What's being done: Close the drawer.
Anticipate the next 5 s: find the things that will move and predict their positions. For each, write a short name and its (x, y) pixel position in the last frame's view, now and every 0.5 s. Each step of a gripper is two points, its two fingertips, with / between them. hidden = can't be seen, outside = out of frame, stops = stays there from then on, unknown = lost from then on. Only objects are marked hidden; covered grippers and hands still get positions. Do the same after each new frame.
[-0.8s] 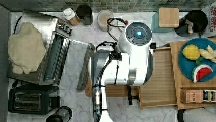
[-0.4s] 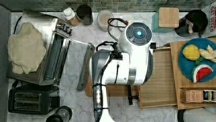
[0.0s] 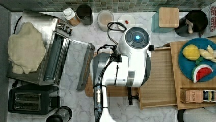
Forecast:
wooden drawer with black handle: (157, 78) (157, 78) (157, 78) (157, 78) (157, 78) (157, 78) (157, 78) (157, 78) (160, 78) (169, 76) (179, 75)
gripper: (123, 61)/(121, 59) (117, 70)/(115, 69) (113, 73)/(111, 72) (112, 74)/(109, 74) (116, 75)/(113, 76) (118, 79)/(115, 79) (118, 75)/(116, 75) (124, 77)/(121, 78) (129, 77)/(126, 78) (135, 77)/(132, 77) (156, 75)/(154, 75)

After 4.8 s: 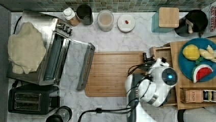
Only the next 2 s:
wooden drawer with black handle: (174, 76) (185, 75) (191, 74) stops
gripper: (146, 75)/(143, 76) (163, 74)/(160, 74) stops

